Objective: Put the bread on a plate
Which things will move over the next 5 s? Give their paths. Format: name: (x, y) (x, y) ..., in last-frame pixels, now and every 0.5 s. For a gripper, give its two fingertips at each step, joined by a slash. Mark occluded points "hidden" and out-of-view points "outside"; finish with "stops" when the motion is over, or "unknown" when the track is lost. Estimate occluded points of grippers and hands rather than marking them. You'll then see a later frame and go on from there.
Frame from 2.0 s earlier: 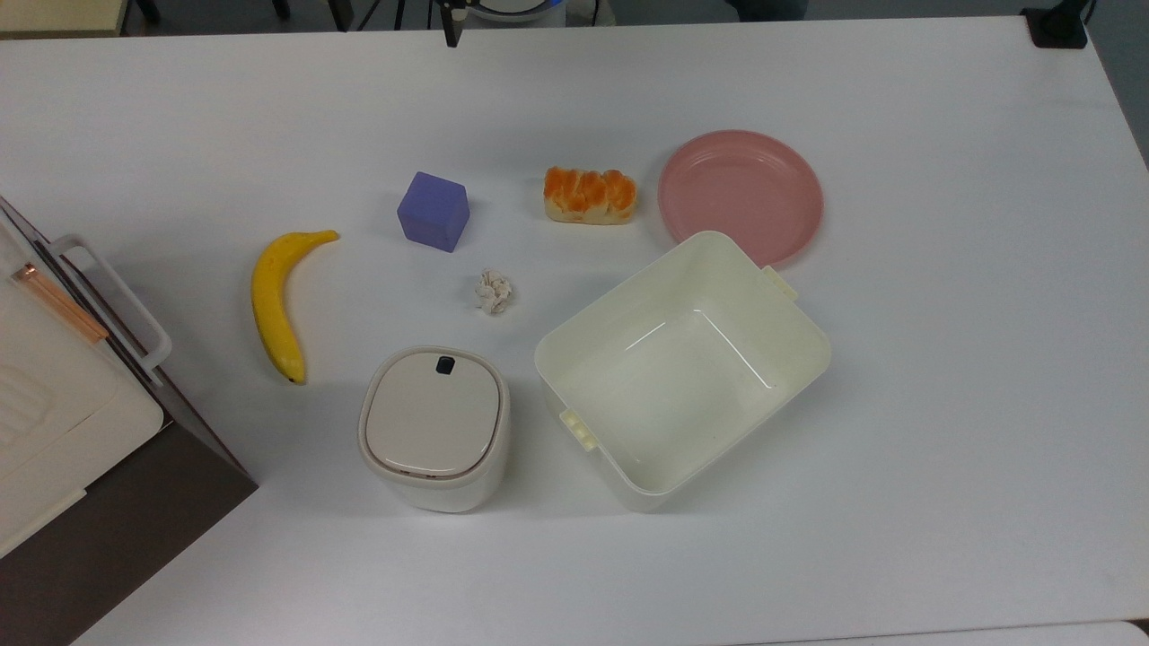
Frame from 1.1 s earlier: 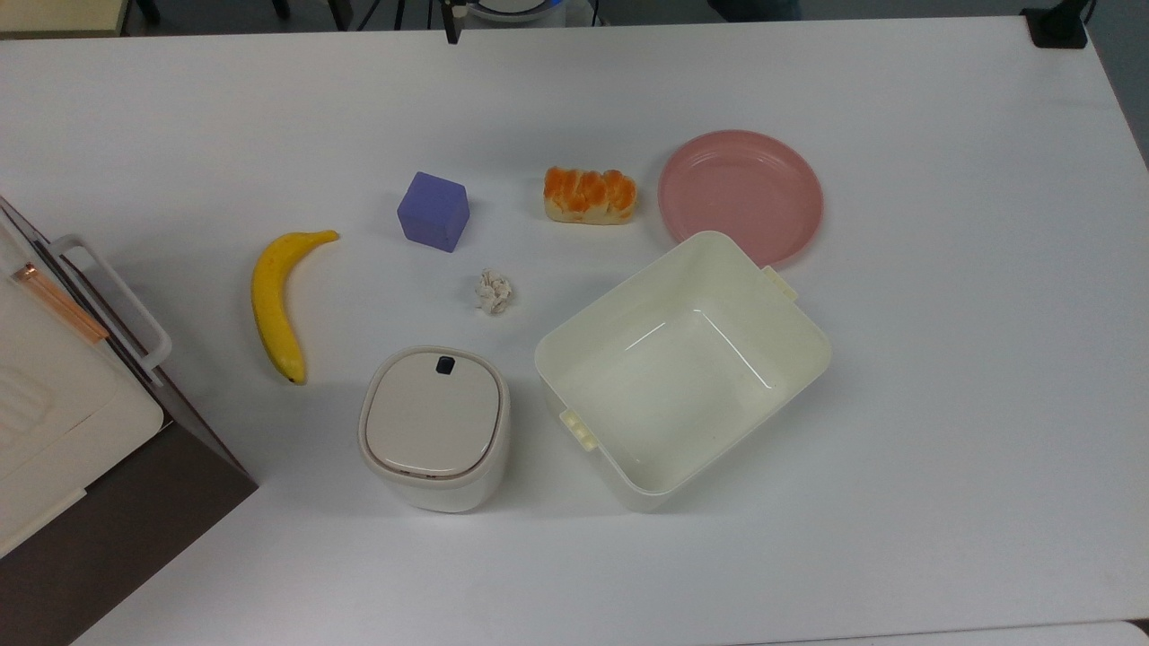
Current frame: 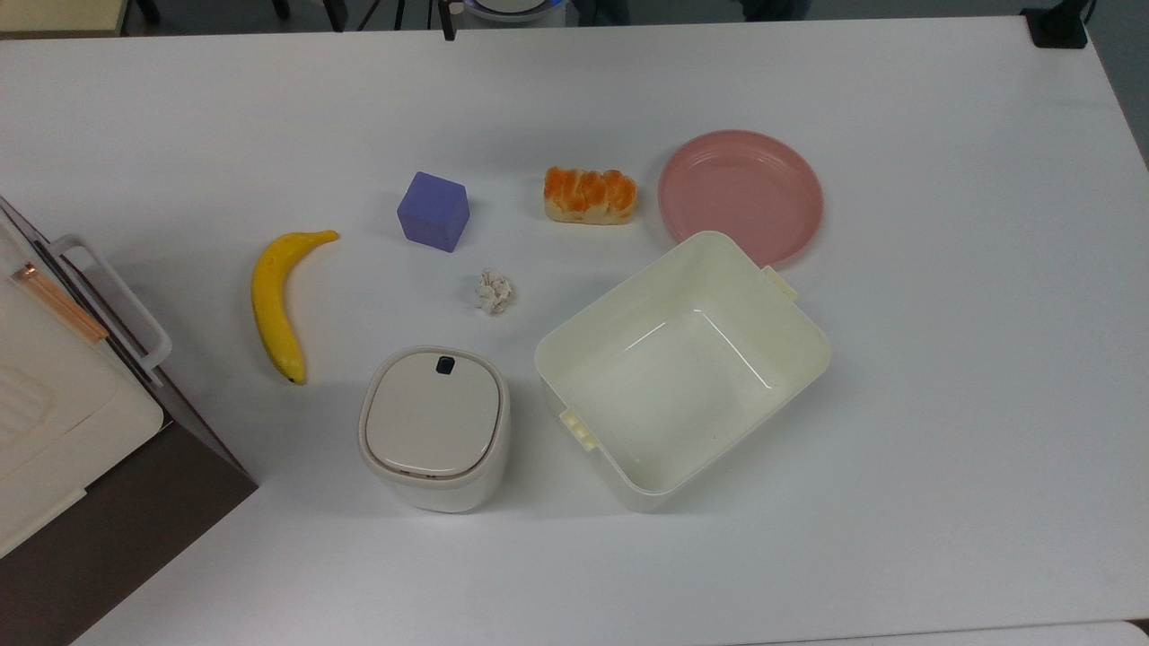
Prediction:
black robot gripper: (339, 30)/(451, 39) (338, 30)/(449, 39) (335, 33)/(446, 44) (326, 34)/(438, 45) (318, 34)/(431, 43) (320, 33)/(433, 41) (326, 36)/(438, 40) (369, 52)/(472, 34) (452, 74)/(539, 50) (490, 93)/(552, 45) (525, 112)/(565, 48)

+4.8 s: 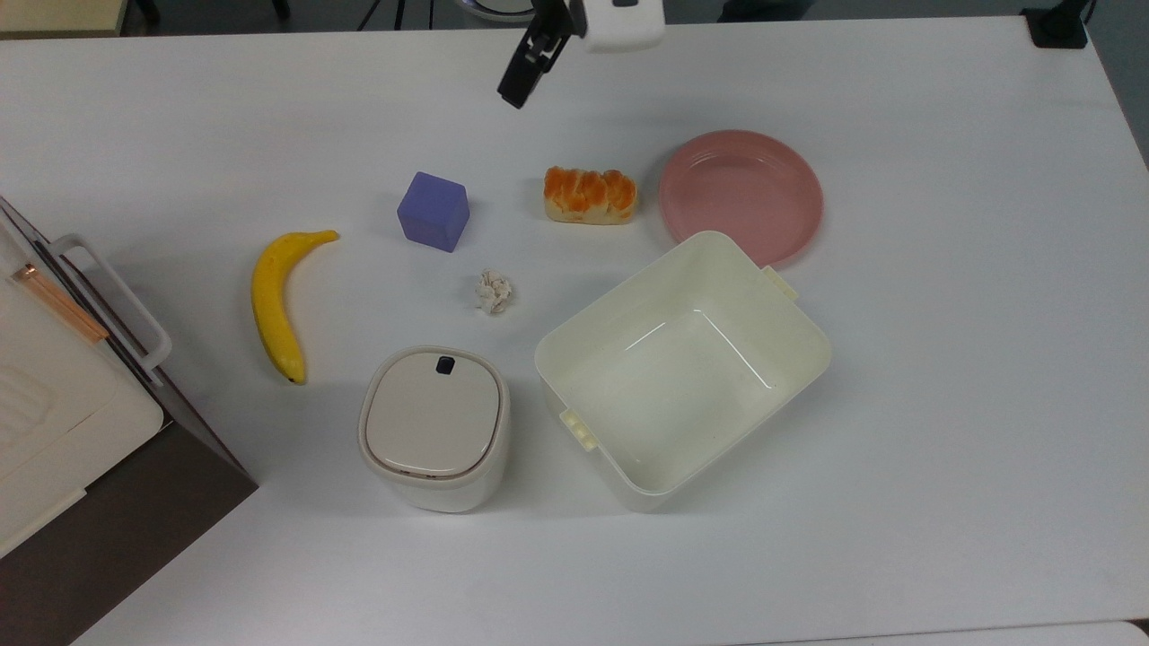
golden bread loaf: (591, 196) (591, 196) (591, 196) (591, 196) (591, 196) (591, 195) (593, 193) (596, 183) (627, 166) (673, 171) (719, 185)
pink plate: (741, 199) (741, 199) (741, 199) (741, 199) (741, 199) (741, 199) (741, 199) (741, 199) (741, 199) (741, 199) (764, 203)
black robot gripper: (512, 104)/(557, 43) (552, 127)/(583, 58) (578, 167)/(598, 92) (577, 204)/(593, 127) (565, 218)/(582, 141) (560, 213)/(573, 153) (562, 194)/(568, 167) (564, 179)/(571, 154) (594, 159)/(601, 136) (641, 164)/(648, 142) (687, 178)/(693, 156)

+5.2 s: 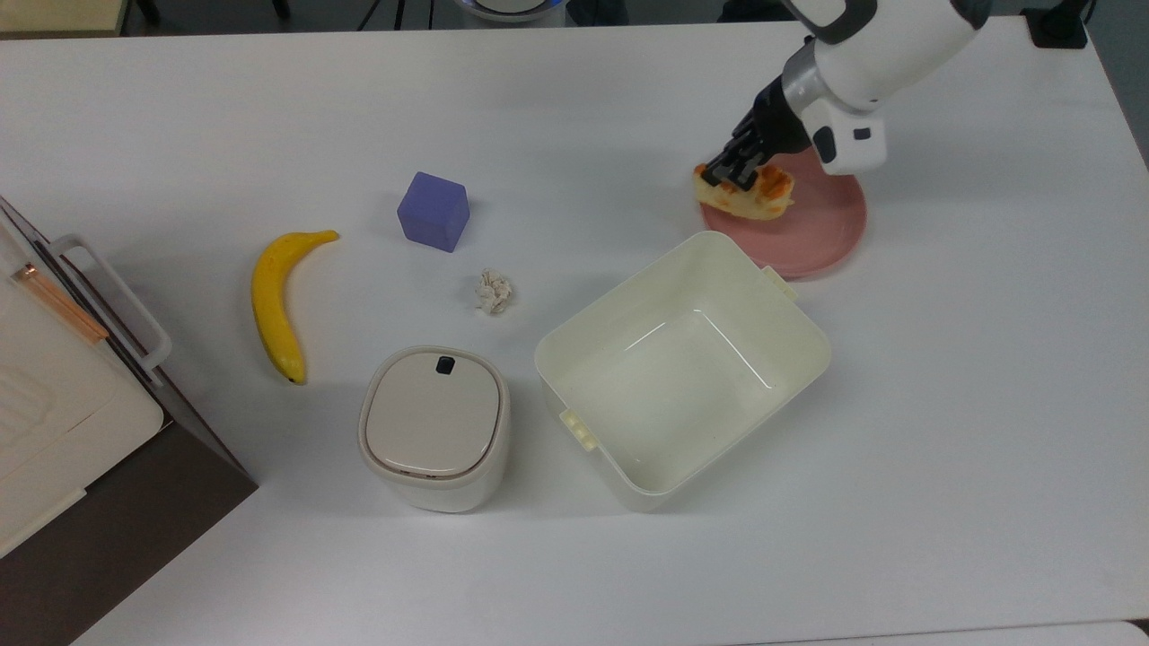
golden bread loaf: (743, 188) (775, 180) (795, 183) (788, 204) stops
black robot gripper: (711, 181)/(716, 160) (741, 173)/(747, 152) (761, 175)/(769, 153) (758, 196)/(770, 167) (701, 191)/(741, 147) (500, 110)/(594, 85) outside outside (296, 29)/(405, 33) (294, 36)/(399, 43) (303, 32)/(408, 42)

